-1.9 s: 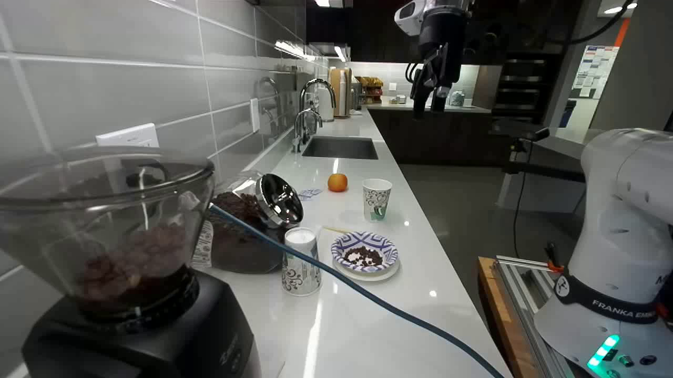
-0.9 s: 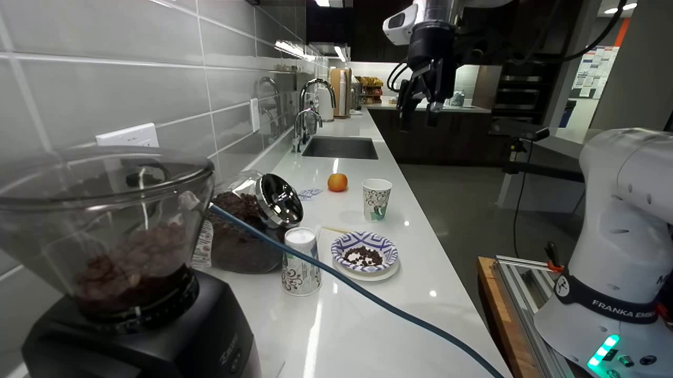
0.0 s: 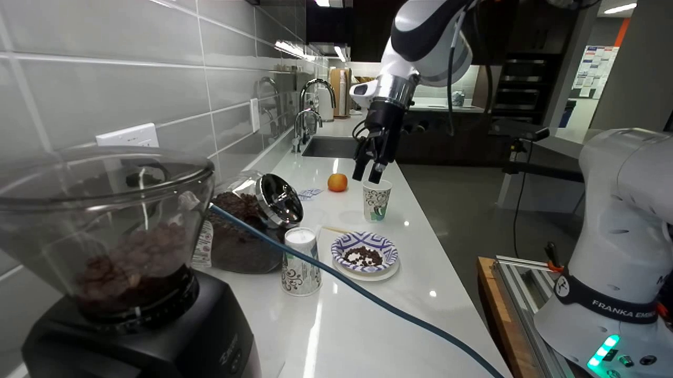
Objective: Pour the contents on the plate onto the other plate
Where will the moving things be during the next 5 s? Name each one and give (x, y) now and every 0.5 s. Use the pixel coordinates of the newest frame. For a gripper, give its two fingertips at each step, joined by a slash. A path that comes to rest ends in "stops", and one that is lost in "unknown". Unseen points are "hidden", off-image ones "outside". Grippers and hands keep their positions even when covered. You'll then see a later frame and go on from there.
gripper: (358, 179)/(373, 182) (352, 202)/(368, 208) (353, 206)/(368, 211) (354, 215)/(367, 220) (346, 226)/(357, 231) (342, 236)/(351, 240) (347, 243)/(350, 245) (347, 243)/(349, 243) (349, 240)/(351, 240) (351, 235)/(352, 236) (353, 231)/(354, 232)

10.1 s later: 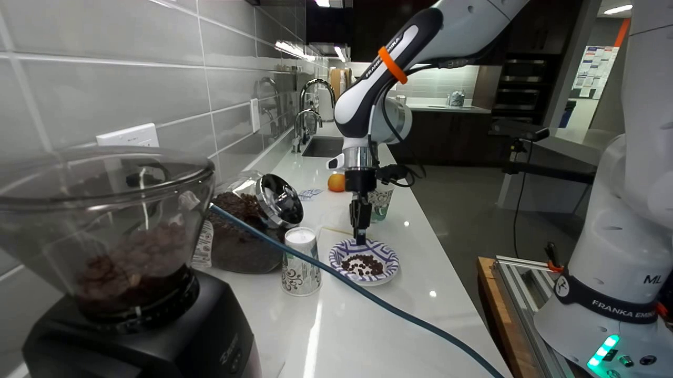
blue patterned paper bowl: (364, 260) (364, 261) (365, 261) (365, 259) (365, 249) (366, 237) (363, 229) (356, 228) stops
dark coffee beans: (363, 265) (363, 266) (364, 267) (363, 263) (363, 253) (363, 242) (361, 236) (357, 239) stops
gripper: (359, 242)/(362, 244) (362, 245)/(364, 247) (363, 246)/(363, 246) (362, 242)/(362, 242) (361, 230)/(361, 230) (361, 218)/(362, 218) (361, 208)/(362, 208) (353, 203)/(354, 203) stops

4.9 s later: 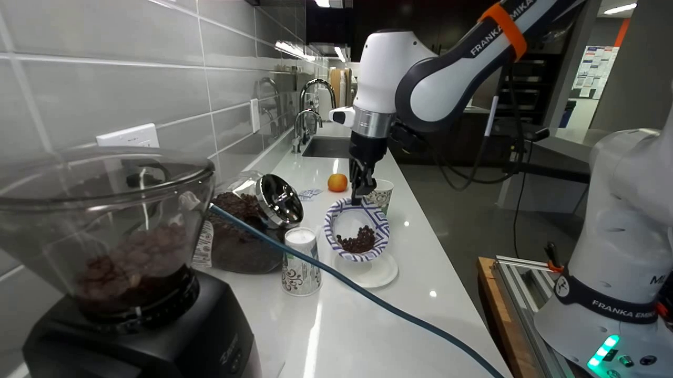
blue patterned paper bowl: (356, 230) (356, 229) (358, 227) (363, 224) (366, 221) (368, 219) (370, 217) (371, 215) (365, 214) (360, 215) (356, 218)
dark coffee beans: (357, 242) (357, 242) (360, 240) (364, 239) (367, 237) (368, 236) (370, 236) (371, 242) (367, 255) (365, 264) (365, 265)
gripper: (354, 202)/(355, 203) (354, 201)/(354, 202) (355, 199)/(355, 199) (361, 194)/(361, 194) (364, 192)/(364, 193) (365, 191)/(365, 192) (369, 189)/(369, 190) (370, 187)/(370, 188) (361, 186)/(361, 187) (357, 189)/(357, 190) (355, 190)/(355, 191)

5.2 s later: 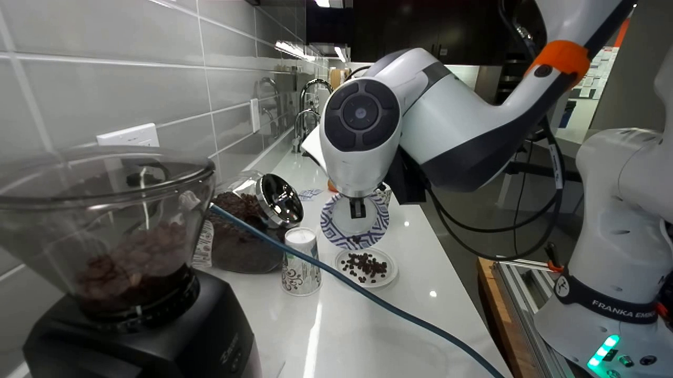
blue patterned paper bowl: (354, 218) (353, 209) (366, 201) (361, 195) (358, 200) (353, 203) (357, 197) (362, 190) (363, 188) (355, 174) (344, 161)
gripper: (353, 192)/(353, 193) (350, 182)/(350, 183) (364, 173)/(364, 174) (357, 169)/(358, 170) (355, 177)/(355, 178) (348, 177)/(348, 178) (362, 167)/(362, 168) (369, 161)/(369, 162) (371, 163)/(371, 164) (368, 156)/(368, 156) (367, 151)/(367, 151)

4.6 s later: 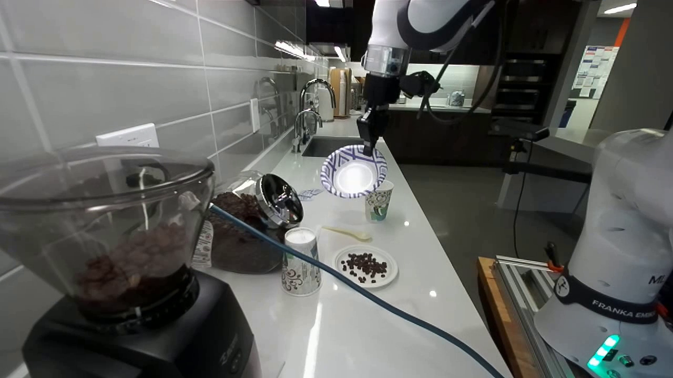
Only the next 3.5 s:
blue patterned paper bowl: (353, 171) (342, 159) (333, 160) (324, 168) (322, 185) (317, 192) stops
gripper: (368, 154)/(368, 154) (365, 150)/(365, 150) (346, 149)/(346, 149) (344, 165)/(344, 165) (344, 180)/(343, 180) (339, 187)/(334, 186) (359, 168)/(342, 170) (357, 144)/(336, 153)

